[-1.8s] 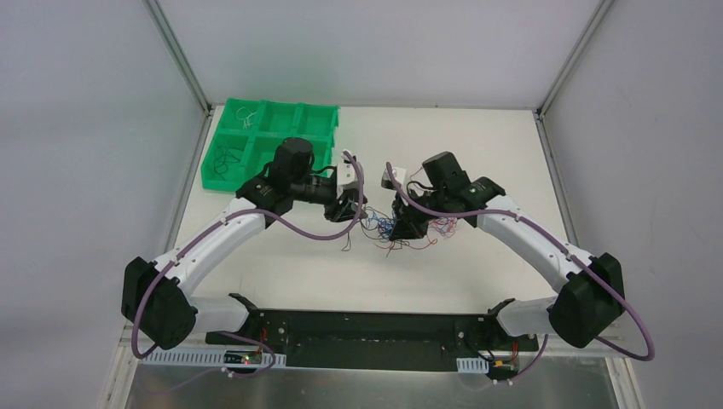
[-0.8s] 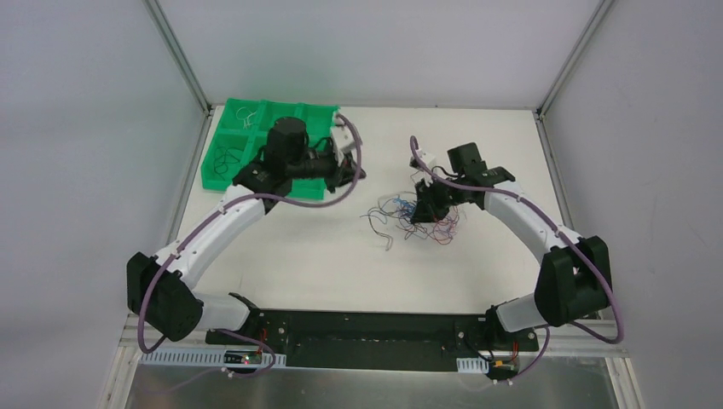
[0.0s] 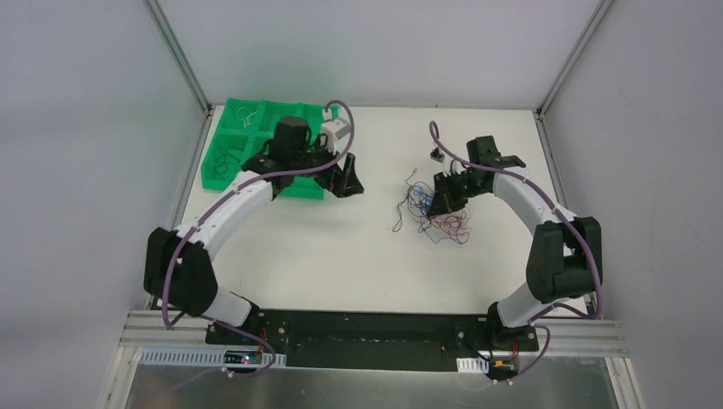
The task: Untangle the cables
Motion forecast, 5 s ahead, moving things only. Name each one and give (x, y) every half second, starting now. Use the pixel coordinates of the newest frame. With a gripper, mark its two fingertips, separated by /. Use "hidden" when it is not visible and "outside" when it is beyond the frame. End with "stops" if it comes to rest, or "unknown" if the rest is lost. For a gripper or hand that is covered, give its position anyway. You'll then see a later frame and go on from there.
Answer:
long dark brown cable: (417, 206) (416, 201) (414, 197) (403, 171) (362, 127) (325, 95) (295, 82) (221, 87) (245, 97) (286, 122) (318, 153)
dark brown cable: (435, 210) (441, 214) (447, 218) (450, 219) (445, 206) (437, 189) (425, 166) (436, 179) (444, 189) (417, 201) (377, 214)
blue cable: (426, 203) (430, 207) (435, 210) (433, 209) (424, 189) (405, 170) (382, 153) (320, 168) (307, 185) (329, 201) (355, 218)
blue cable: (433, 217) (438, 221) (444, 224) (448, 224) (439, 213) (430, 202) (424, 189) (407, 204) (403, 213) (410, 219) (419, 224)
red cable: (450, 224) (454, 226) (458, 227) (461, 226) (459, 217) (457, 208) (455, 199) (459, 198) (464, 202) stops
thin white cable: (453, 225) (457, 226) (461, 228) (465, 227) (464, 219) (464, 213) (467, 210) (474, 212) (479, 214) (479, 212) (477, 207)
robot's left gripper: (345, 173)/(365, 188) (391, 213)/(409, 213) (396, 220)/(397, 220) (365, 122)/(365, 122) (290, 36)/(291, 36) outside outside outside outside (314, 51)/(315, 52) (301, 85)/(301, 85)
robot's right gripper: (428, 215)/(428, 215) (427, 216)/(427, 216) (438, 218)/(438, 218) (446, 224)/(446, 224) (445, 221)/(447, 220) (448, 220)/(448, 220) (458, 220)/(458, 220) (469, 224)/(469, 224) (473, 225)/(474, 225) (457, 201)/(479, 191) (386, 226)/(398, 206)

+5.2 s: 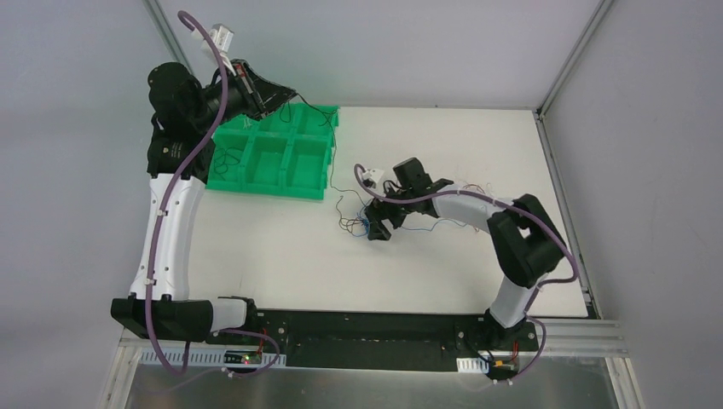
long dark brown cable: (330, 164) (240, 123) (168, 91) (180, 96) (210, 110) (203, 96) (203, 84) (212, 83) (215, 92) (214, 81) (215, 70)
dark brown cable: (364, 219) (403, 210) (435, 204) (436, 212) (435, 210) stops
blue cable: (364, 224) (410, 217) (449, 212) (453, 211) (448, 203) (446, 203) stops
blue cable: (423, 226) (440, 227) (455, 227) (459, 225) (456, 220) stops
robot's left gripper: (293, 88)/(294, 88) (217, 65)/(218, 65) (100, 43)/(101, 42) (106, 17)/(107, 16) (143, 3)/(143, 2) (165, 29)/(166, 28) outside (174, 17)/(175, 16) (169, 20)/(171, 20) outside outside
robot's right gripper: (369, 237)/(380, 218) (377, 224)/(377, 224) (461, 225)/(461, 225) (461, 219)/(461, 219) (452, 213)/(452, 213) (449, 212)/(449, 212) stops

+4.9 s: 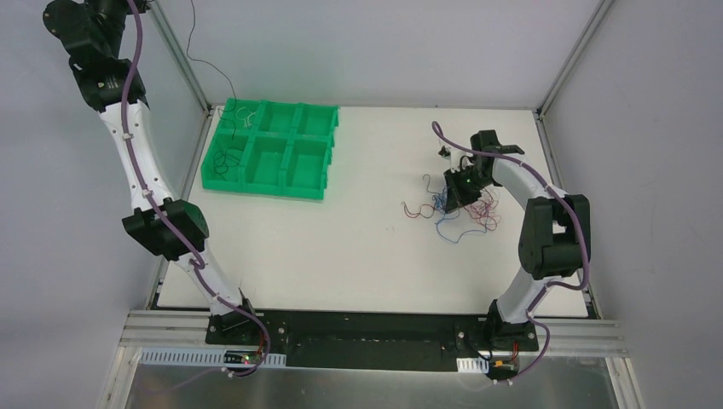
long dark brown cable: (212, 70) (235, 67) (257, 64) (276, 109) (277, 116) (279, 117) stops
dark brown cable: (429, 208) (429, 208) (429, 208) (429, 208) (429, 208) (429, 208) (429, 208) (430, 210) (430, 210) (419, 200) (393, 191)
blue cable: (441, 201) (441, 201) (441, 201) (441, 201) (441, 201) (441, 202) (442, 203) (443, 208) (443, 208) (424, 193) (402, 187)
robot's left gripper: outside outside outside (258, 85)/(259, 84) (258, 105)/(259, 105) (280, 116)/(281, 116) (280, 120)/(281, 120) (279, 128)/(285, 129) (262, 94)/(283, 98) (313, 118)/(332, 129) (377, 167)/(383, 188)
robot's right gripper: (447, 211)/(447, 211) (445, 211)/(445, 211) (445, 213)/(445, 213) (445, 213)/(445, 213) (445, 215)/(445, 215) (445, 215)/(445, 215) (446, 215)/(446, 215) (448, 218)/(448, 218) (448, 218)/(448, 218) (428, 203)/(428, 203) (405, 198)/(405, 198)

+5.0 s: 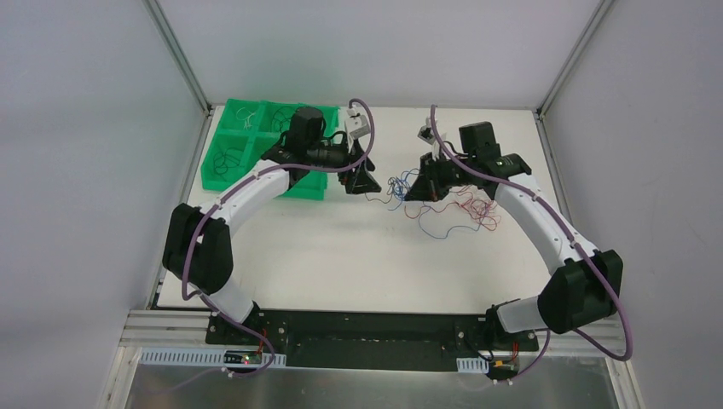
dark brown cable: (393, 191) (390, 194) (387, 188) (343, 155) (291, 116) (254, 97) (280, 112) (285, 117) stops
blue cable: (402, 186) (398, 189) (398, 182) (430, 202) (468, 225) (471, 213) (471, 212) (470, 210) (455, 191) (430, 166) (424, 157)
blue cable: (443, 217) (443, 217) (442, 215) (430, 205) (416, 193) (424, 194) stops
red cable: (468, 209) (468, 209) (468, 209) (462, 207) (455, 205) (452, 203) stops
robot's left gripper: (376, 167)/(382, 187) (389, 176)/(392, 197) (387, 187)/(390, 202) (360, 159)/(360, 160) (276, 113)/(277, 113) (242, 90)/(244, 91) (255, 103)/(256, 104) (268, 111)/(276, 117) (251, 70)/(279, 83) (342, 152)/(356, 166) (376, 152)/(392, 161)
robot's right gripper: (405, 198)/(405, 198) (400, 201)/(400, 201) (399, 195)/(399, 195) (423, 192)/(423, 192) (458, 210)/(458, 210) (473, 214)/(473, 214) (469, 212)/(469, 212) (467, 209)/(467, 209) (424, 171)/(424, 171) (409, 145)/(409, 145) (446, 164)/(446, 164)

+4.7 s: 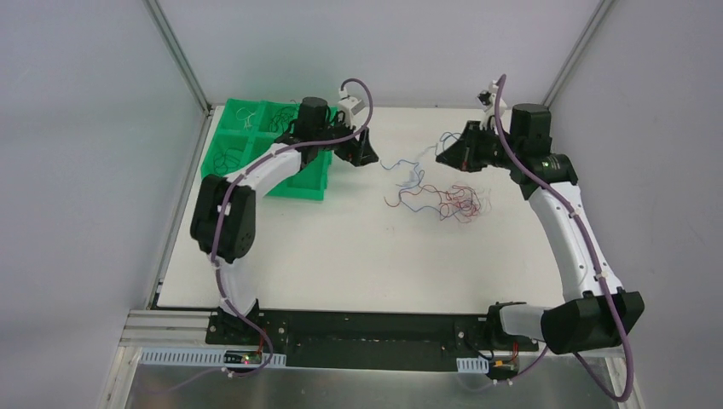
blue cable: (425, 157) (424, 157) (424, 156) (420, 155) hidden hidden (269, 167) stops
robot's left gripper: (361, 146)/(378, 157) (395, 145)/(408, 160) (407, 130)/(416, 157) (415, 151)/(415, 152) (329, 125)/(329, 126) (253, 153)/(254, 153) (251, 166)/(252, 166) (251, 152)/(262, 153) (263, 137)/(292, 141) (282, 148)/(309, 152) (281, 148)/(309, 152)
robot's right gripper: (436, 158)/(436, 158) (444, 157)/(444, 157) (428, 158)/(428, 158) (428, 162)/(428, 162) (427, 188)/(442, 186) (423, 188)/(438, 187) (422, 189)/(437, 188) (423, 192)/(439, 191) (434, 207)/(452, 203) (448, 206)/(466, 199) (476, 190)/(492, 190)

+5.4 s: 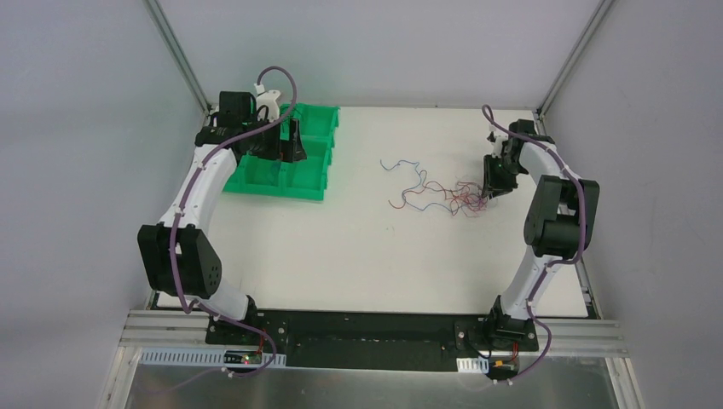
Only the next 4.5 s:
blue cable: (420, 188) (418, 185) (403, 187) (386, 190) stops
red cable: (452, 198) (444, 195) (414, 201) (388, 211) (398, 210) (404, 207) stops
thin white cable: (481, 199) (467, 188) (432, 185) (406, 191) (415, 183) (416, 167) (416, 161) (405, 156) (398, 154) (404, 158)
robot's left gripper: (279, 151)/(307, 156) (282, 150)/(309, 156) (355, 124)/(371, 148) (408, 151)/(409, 153) (384, 161)/(385, 166) (389, 123)/(403, 152) (417, 123)/(425, 139) (419, 117)/(420, 119) (389, 109)/(406, 127) (391, 113)/(407, 137)
robot's right gripper: (484, 196)/(489, 196) (484, 176)/(484, 176) (431, 145)/(431, 145) (410, 155)/(410, 155) (426, 144)/(426, 144) (424, 120)/(424, 120) (412, 109)/(412, 109) (401, 101)/(401, 101) (402, 98)/(402, 98) (402, 105)/(402, 105)

